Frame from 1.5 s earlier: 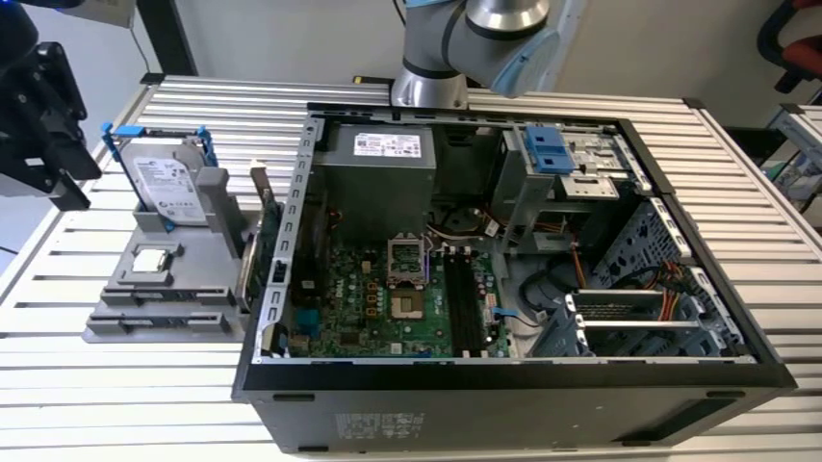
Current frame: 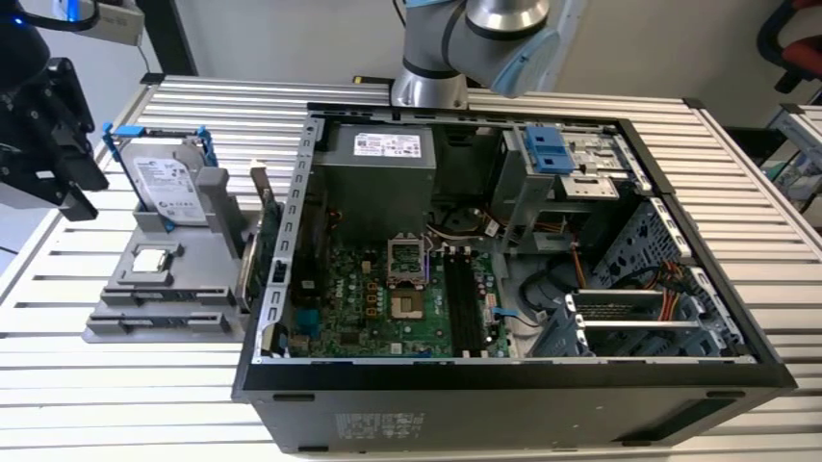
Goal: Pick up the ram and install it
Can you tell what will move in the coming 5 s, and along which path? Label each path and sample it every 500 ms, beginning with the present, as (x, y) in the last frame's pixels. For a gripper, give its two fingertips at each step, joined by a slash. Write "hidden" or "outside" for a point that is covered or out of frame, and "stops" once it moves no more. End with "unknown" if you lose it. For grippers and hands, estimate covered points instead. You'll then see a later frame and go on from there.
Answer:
gripper: (95, 156)/(67, 230) (95, 156)/(67, 230) (97, 159)/(70, 233) (99, 162)/(72, 236) (101, 165)/(74, 239) (103, 168)/(77, 242) (105, 172)/(79, 245) (107, 175)/(82, 249) stops

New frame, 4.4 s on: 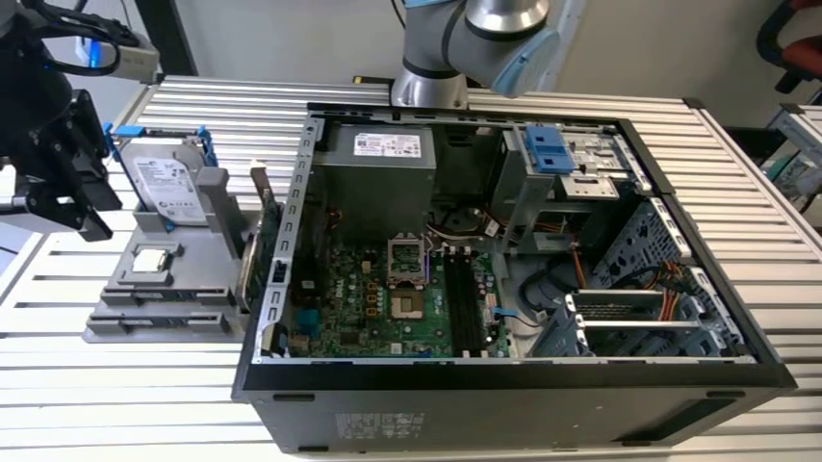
gripper: (109, 178)/(84, 252) (109, 179)/(85, 252) (110, 181)/(86, 254) (112, 183)/(88, 256) (113, 186)/(90, 258) (115, 188)/(92, 261) (115, 190)/(92, 262) (114, 190)/(91, 262) (115, 191)/(92, 263) (118, 197)/(96, 269) (118, 199)/(96, 271)

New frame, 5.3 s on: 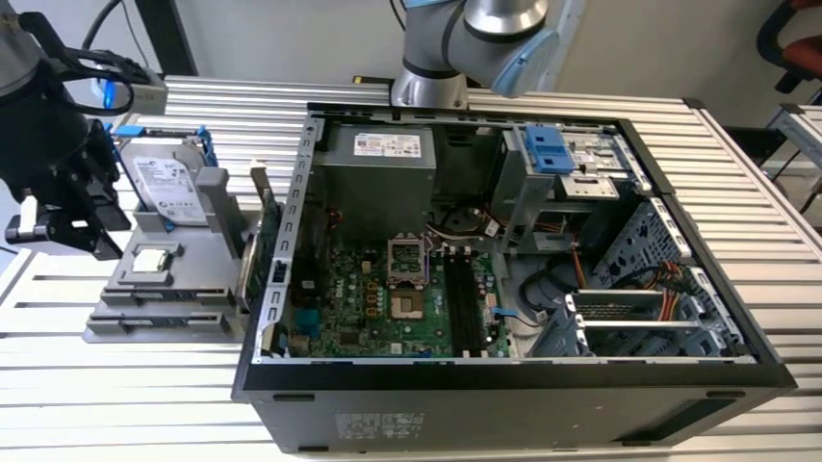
gripper: (118, 200)/(96, 272) (118, 200)/(96, 272) (119, 201)/(97, 273) (120, 203)/(98, 274) (121, 205)/(100, 276) (124, 210)/(103, 281) (129, 215)/(105, 287) (132, 221)/(105, 293) (135, 226)/(106, 298) stops

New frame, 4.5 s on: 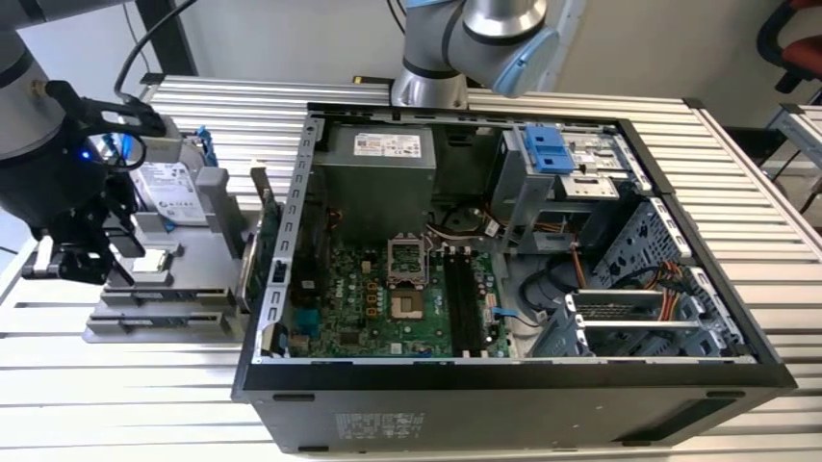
gripper: (136, 228)/(106, 300) (136, 229)/(106, 301) (137, 230)/(107, 302) (138, 232)/(108, 304) (139, 234)/(110, 305) (139, 234)/(110, 306) (140, 236)/(111, 307) (142, 239)/(113, 310) (146, 244)/(118, 315) (151, 250)/(123, 321) (151, 258)/(122, 330)

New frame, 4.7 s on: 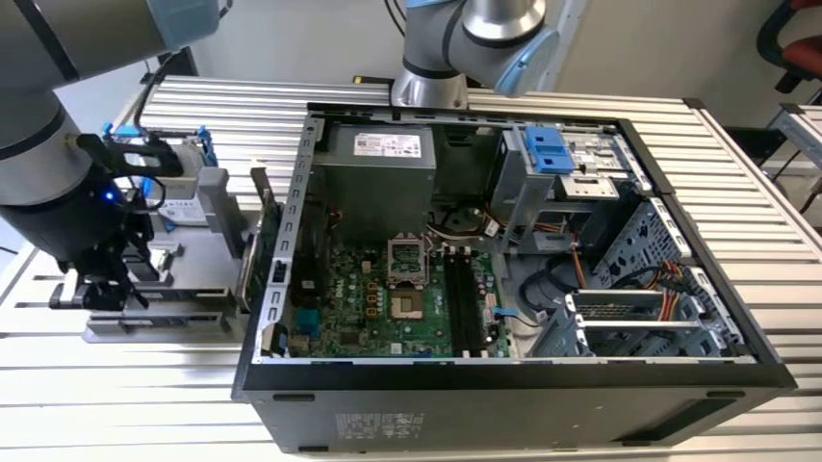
gripper: (151, 253)/(123, 324) (152, 261)/(122, 333) (155, 266)/(125, 337) (161, 270)/(133, 341) (164, 274)/(136, 344) (166, 276)/(138, 347) stops

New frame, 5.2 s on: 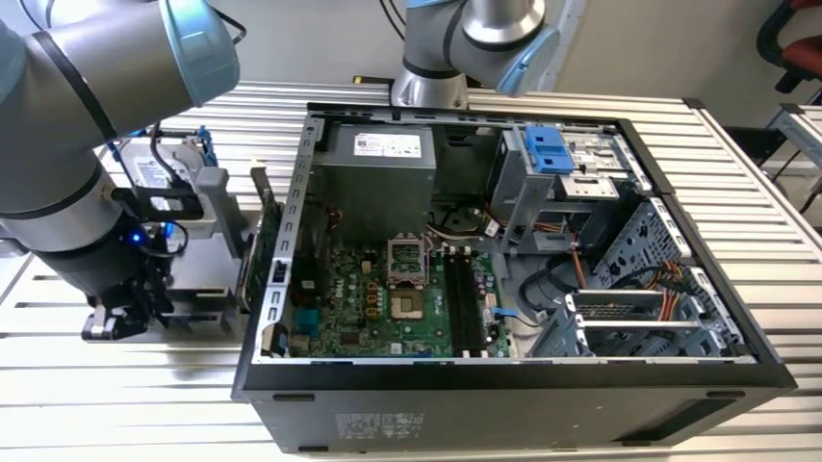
RAM stick: (157, 321) (157, 321) (157, 320) (158, 318) (158, 317) (157, 316) (156, 315) (154, 311) (152, 309) stops
gripper: (168, 281)/(141, 350) (167, 280)/(140, 350) (167, 280)/(140, 350) (167, 280)/(140, 350) (159, 319)/(159, 319) (159, 319)/(159, 319) (157, 316)/(157, 316) (154, 312)/(154, 312) (152, 309)/(152, 309) stops

